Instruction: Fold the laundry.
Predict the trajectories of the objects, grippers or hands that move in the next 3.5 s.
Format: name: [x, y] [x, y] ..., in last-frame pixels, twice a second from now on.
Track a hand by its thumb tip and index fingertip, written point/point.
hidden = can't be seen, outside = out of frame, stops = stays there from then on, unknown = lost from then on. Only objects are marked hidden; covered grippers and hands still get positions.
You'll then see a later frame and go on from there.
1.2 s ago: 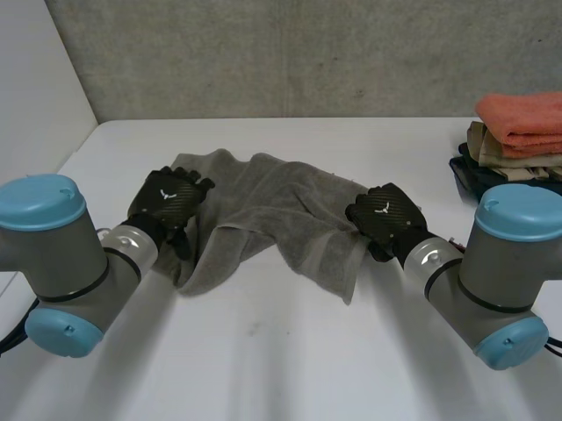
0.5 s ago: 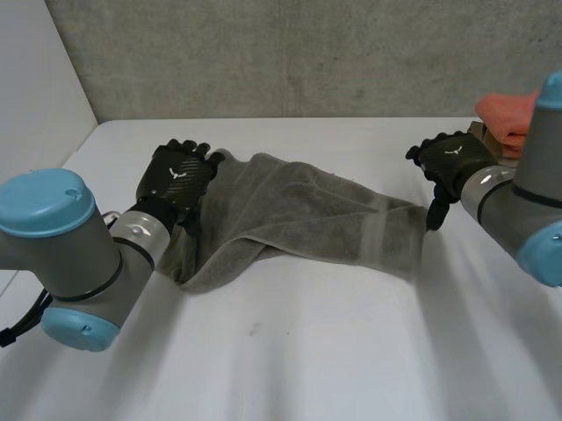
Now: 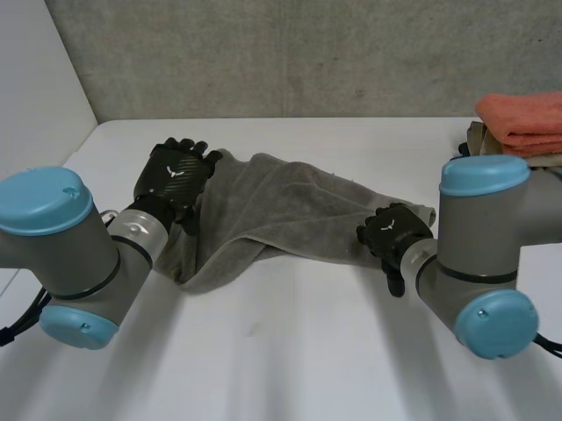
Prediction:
gray towel: [277, 218] [264, 219] [261, 223] [271, 232] [280, 239] [291, 246] [307, 228] [283, 141]
left robot hand: [192, 233]/[220, 156] [182, 229]/[205, 153] [173, 237]/[196, 168] [168, 261]/[193, 210] [166, 274]/[191, 241] [149, 247]/[165, 229] [99, 189]/[113, 176] [105, 141]/[118, 128]
right robot hand: [398, 295]/[362, 239] [389, 238]/[366, 204] [389, 210]/[374, 190] [404, 227]/[388, 210] [414, 243]/[399, 228] [433, 261]/[411, 245] [465, 230]/[441, 212] [436, 133]/[425, 114]

